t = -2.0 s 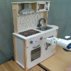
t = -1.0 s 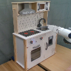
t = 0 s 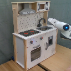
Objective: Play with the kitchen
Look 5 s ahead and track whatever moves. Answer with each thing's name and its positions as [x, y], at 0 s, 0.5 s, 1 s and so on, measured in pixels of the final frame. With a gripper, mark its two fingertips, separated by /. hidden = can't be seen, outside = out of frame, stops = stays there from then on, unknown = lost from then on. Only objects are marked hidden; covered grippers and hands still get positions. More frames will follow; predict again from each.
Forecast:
gripper: [49, 21]/[53, 25] [49, 20]/[53, 24] [49, 19]/[52, 23] [48, 18]/[52, 23] [47, 18]/[51, 23] [46, 18]/[50, 23] [46, 20]/[49, 24] [45, 22]/[49, 25] [44, 23]/[49, 26] [44, 25]/[49, 27] [45, 27]/[50, 28]

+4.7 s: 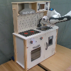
small silver pot: [44, 29] [44, 29] [44, 29] [44, 29] [44, 29] [44, 29] [44, 29] [44, 29] [44, 29] [43, 28] [42, 26]
gripper: [44, 26]/[49, 27] [44, 27]/[50, 28] [44, 27]/[49, 28] [44, 28]/[49, 28] [44, 28]/[49, 28] [43, 29]/[49, 29] [43, 30]/[48, 30] [45, 31]/[45, 31] [46, 30]/[46, 30] [46, 27]/[46, 27] [45, 25]/[45, 25]

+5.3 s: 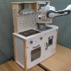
small silver pot: [41, 26] [39, 26] [38, 26] [37, 26] [36, 27] [36, 28] [35, 28] [34, 28] [33, 29] [31, 29] [30, 29]
gripper: [44, 26]/[44, 26] [43, 26]/[43, 26] [41, 27]/[41, 27] [40, 27]/[40, 27] [40, 29]/[40, 29] [39, 29]/[39, 29] [38, 30]/[38, 30] [37, 30]/[37, 30] [36, 30]/[36, 30] [35, 31]/[35, 31] [33, 31]/[33, 31]

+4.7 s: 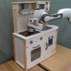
small silver pot: [31, 29] [29, 29] [28, 29] [27, 29] [27, 29] [28, 28] [28, 30] [28, 32] [27, 31] stops
gripper: [34, 31]/[34, 31] [32, 31]/[32, 31] [31, 31]/[31, 31] [31, 30]/[31, 30] [30, 30]/[30, 30] [31, 29]/[31, 29] [32, 29]/[32, 29] [32, 31]/[32, 31] [31, 31]/[31, 31] [28, 28]/[34, 29] [30, 22]/[36, 23]

